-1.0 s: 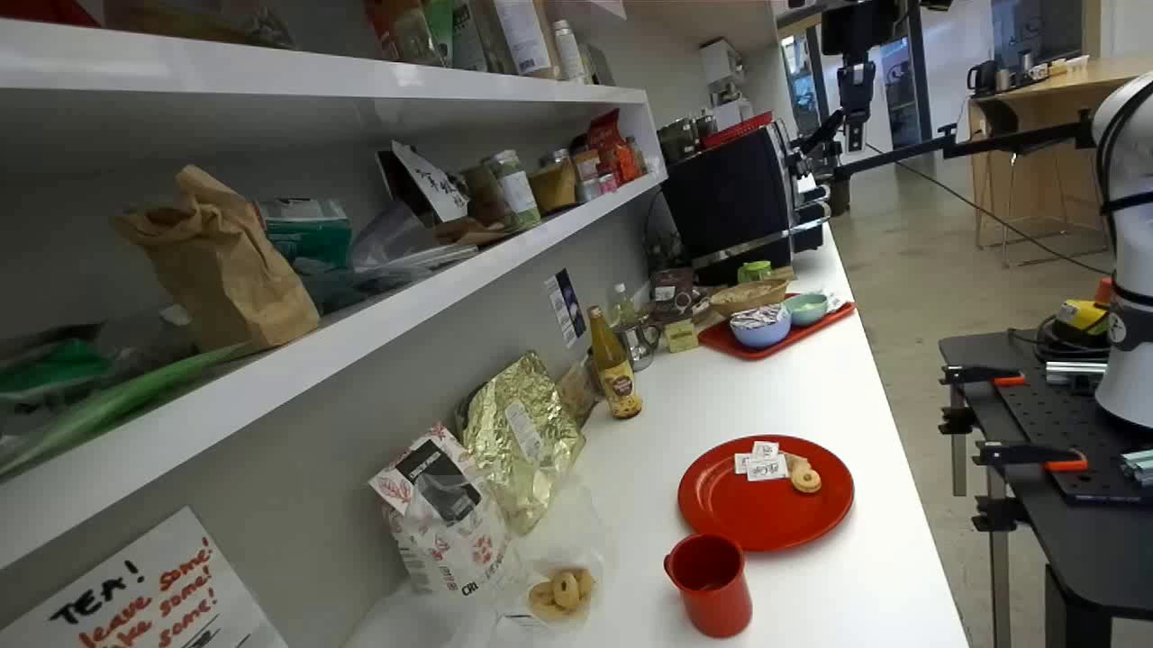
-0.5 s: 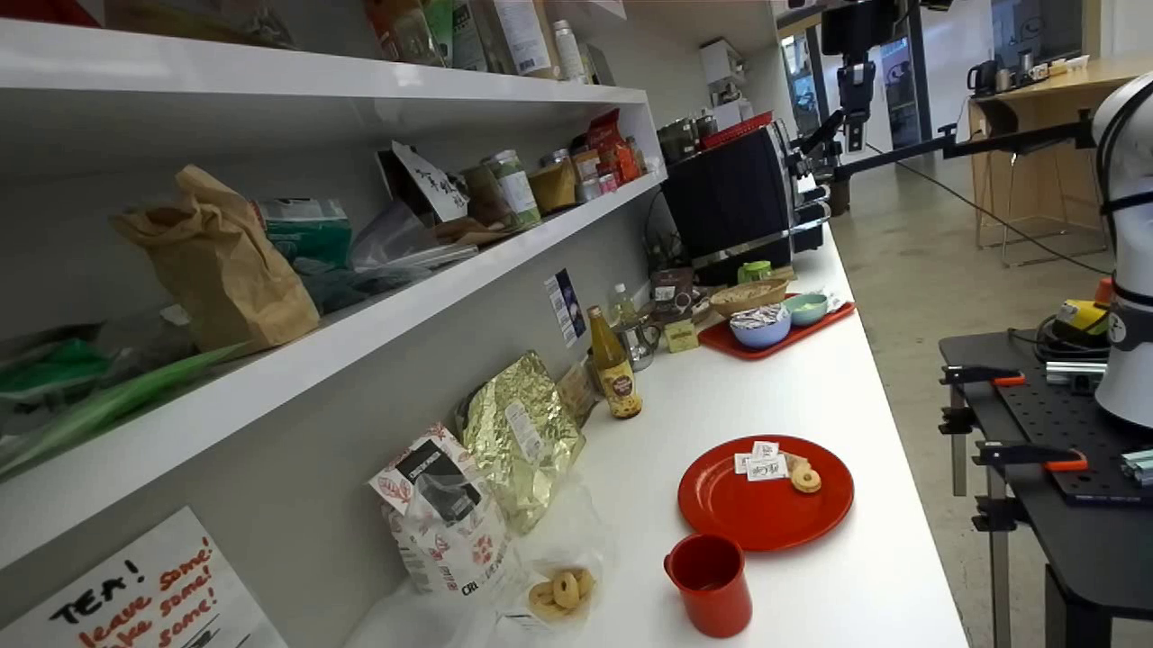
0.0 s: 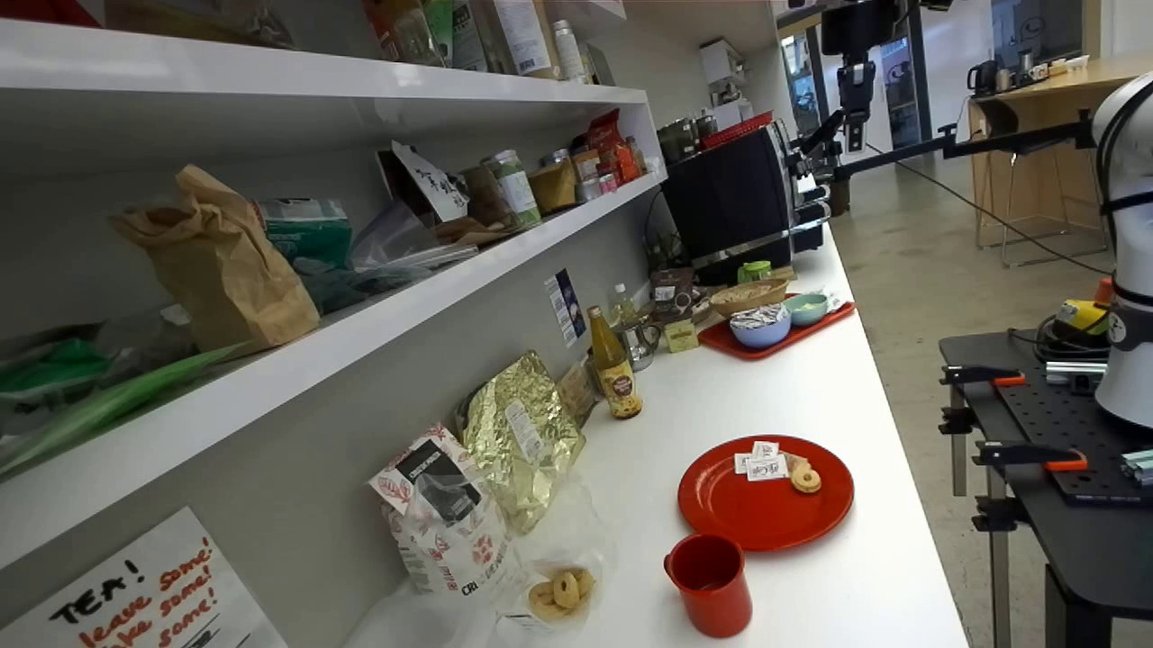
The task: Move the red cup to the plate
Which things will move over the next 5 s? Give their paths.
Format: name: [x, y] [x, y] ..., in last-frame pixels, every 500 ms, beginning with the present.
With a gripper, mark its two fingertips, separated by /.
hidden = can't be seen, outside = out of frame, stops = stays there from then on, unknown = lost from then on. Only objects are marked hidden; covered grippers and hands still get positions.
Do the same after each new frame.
gripper: [850, 135]/[852, 154] [835, 139]/[836, 159] [785, 196]/[778, 216] [756, 271]/[735, 294] [733, 326]/[699, 354] [732, 388]/[694, 427] [709, 426]/[670, 469] [725, 462]/[691, 514] [746, 499]/[719, 560] [751, 505]/[726, 567] [750, 525]/[736, 561]

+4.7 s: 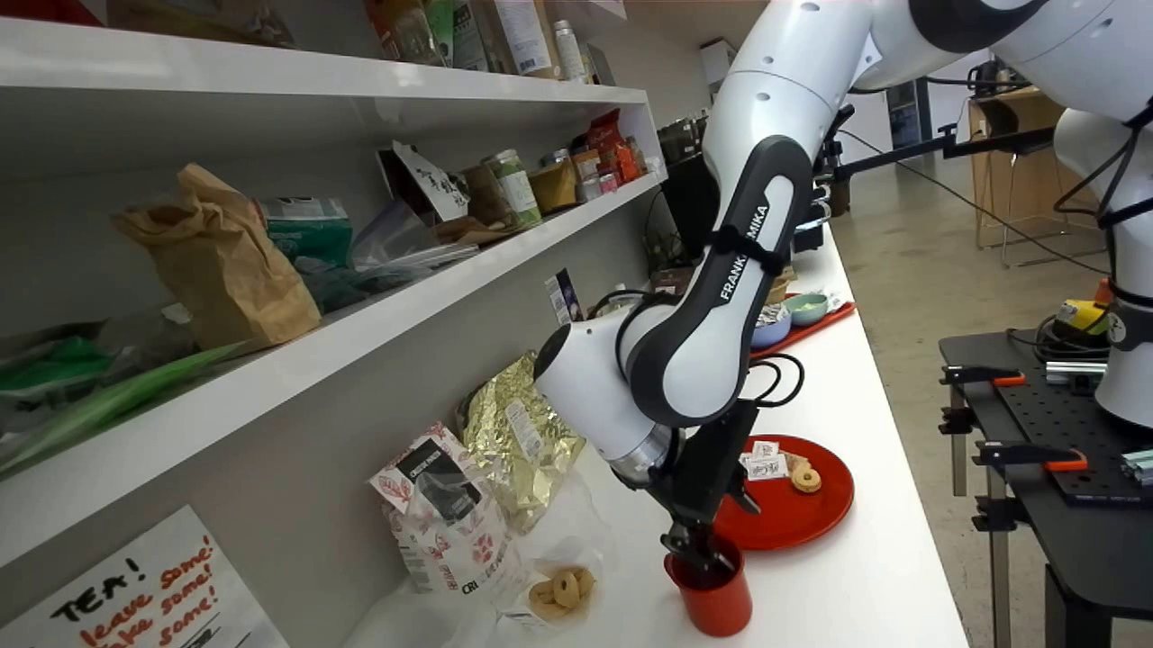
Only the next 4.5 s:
red cup: [710, 585] [718, 589] [719, 588] [704, 557] [685, 514] [689, 486] [705, 477] [719, 479] [731, 483] [742, 488]
gripper: [751, 510]/[729, 564] [746, 535]/[738, 553] [732, 537]/[729, 544] [716, 521]/[714, 526] [689, 474]/[686, 477] [694, 452]/[692, 455] [710, 443]/[708, 446] [732, 451]/[730, 454] [739, 451]/[735, 457] [745, 445]/[733, 461]

